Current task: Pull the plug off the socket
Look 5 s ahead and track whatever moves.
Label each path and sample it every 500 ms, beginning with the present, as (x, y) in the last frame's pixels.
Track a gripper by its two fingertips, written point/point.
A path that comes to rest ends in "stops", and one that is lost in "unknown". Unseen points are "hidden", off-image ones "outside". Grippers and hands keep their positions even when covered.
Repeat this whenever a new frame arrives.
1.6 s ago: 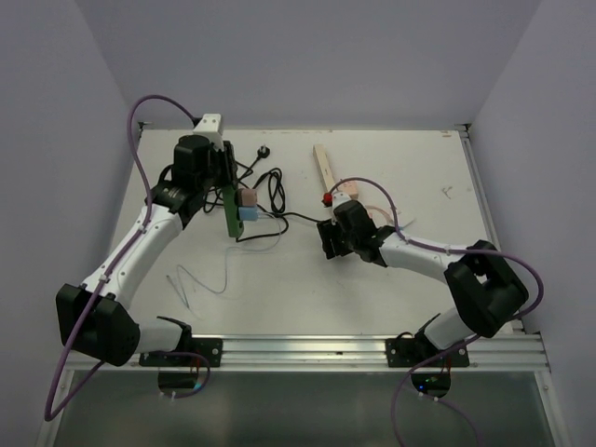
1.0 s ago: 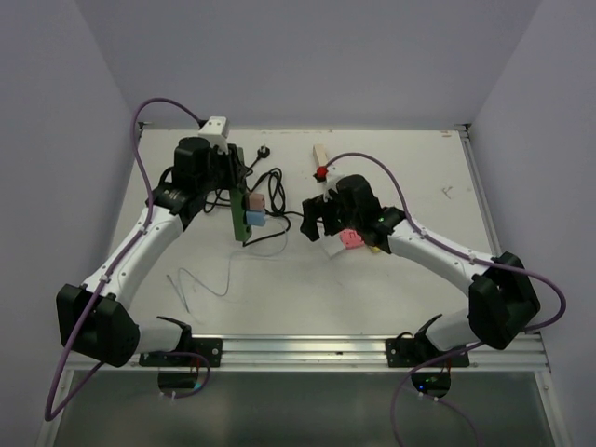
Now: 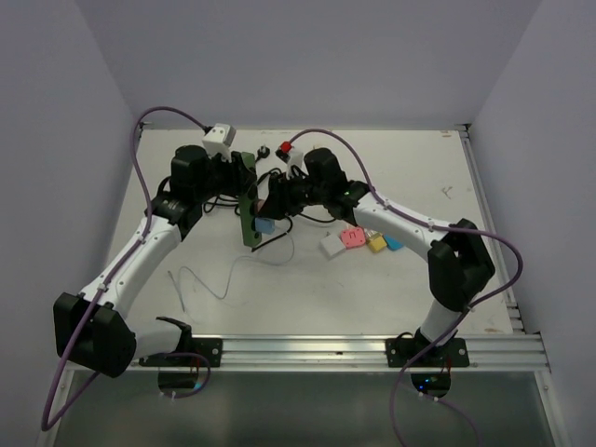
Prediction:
green power strip: (249, 199) (248, 202) (248, 205) (249, 203) (253, 198) (258, 189) hidden hidden (220, 181) (231, 182) (236, 183)
brownish-pink plug: (264, 207) (264, 209) (264, 211) (266, 211) (269, 207) (277, 197) (290, 196) (302, 206) (310, 242) (311, 260) (313, 260)
light blue charger plug with thin cable: (264, 225) (264, 228) (264, 230) (265, 228) (269, 224) (271, 215) (237, 201) (218, 193) (235, 197) (248, 206) (252, 207)
robot's left gripper: (247, 174)/(256, 176) (246, 175)/(255, 177) (244, 189)/(261, 192) (247, 192)/(257, 193) (248, 183)/(257, 185) (253, 169)/(263, 171) (255, 159)/(266, 162) (196, 155)/(207, 156) (218, 163)/(229, 164) (228, 170)/(239, 171) (233, 171)/(244, 172)
robot's right gripper: (260, 213)/(270, 208) (259, 214)/(265, 211) (261, 215)/(267, 212) (262, 216)/(267, 213) (266, 211)/(272, 208) (275, 199)/(281, 196) (283, 193)/(288, 189) (303, 203)/(309, 200) (309, 254)/(315, 253) (305, 259)/(319, 258) (300, 240)/(319, 232)

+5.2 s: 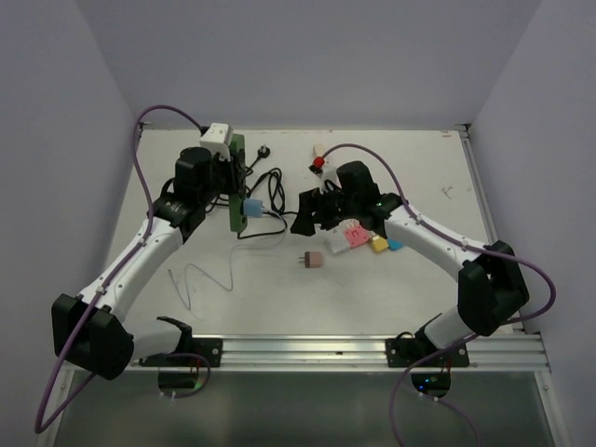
green power strip: (237, 183) (241, 183) (241, 184) (243, 185) (253, 186) (259, 185) (220, 185) (224, 191) (238, 206) (245, 223) (245, 231)
light blue charger plug with thin cable: (253, 208) (257, 209) (256, 210) (258, 211) (269, 212) (277, 210) (295, 224) (313, 243) (322, 251) stops
robot's left gripper: (235, 170)/(245, 171) (240, 169)/(250, 171) (240, 171)/(250, 173) (238, 170)/(249, 173) (243, 169)/(256, 172) (245, 164)/(258, 168) (202, 163)/(209, 163) (217, 165)/(226, 165) (228, 178)/(235, 176) (235, 200)/(241, 197) (238, 209)/(246, 205)
robot's right gripper: (292, 229)/(311, 220) (260, 211)/(278, 201) (254, 218)/(260, 215) (258, 220)/(263, 216) (271, 223)/(277, 218) (279, 218)/(284, 213) (299, 231)/(304, 226) (310, 251)/(316, 249) (318, 257)/(326, 255) (321, 252)/(344, 249) (338, 213)/(369, 208)

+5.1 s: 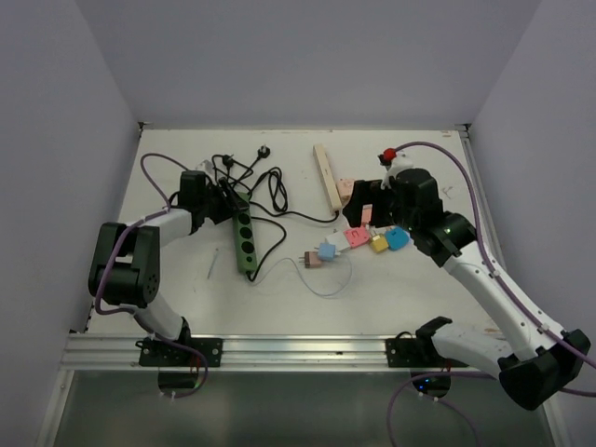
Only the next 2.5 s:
robot's left gripper: (235, 212)/(248, 205) (223, 215)/(245, 203) (171, 165)/(203, 153) (105, 164)/(146, 146) (84, 184)/(127, 163) (89, 191)/(132, 171)
robot's right gripper: (344, 210)/(376, 204) (372, 196)/(408, 195) (428, 184)/(471, 189) (469, 185)/(517, 196) (473, 188)/(521, 199) (466, 191)/(514, 201)

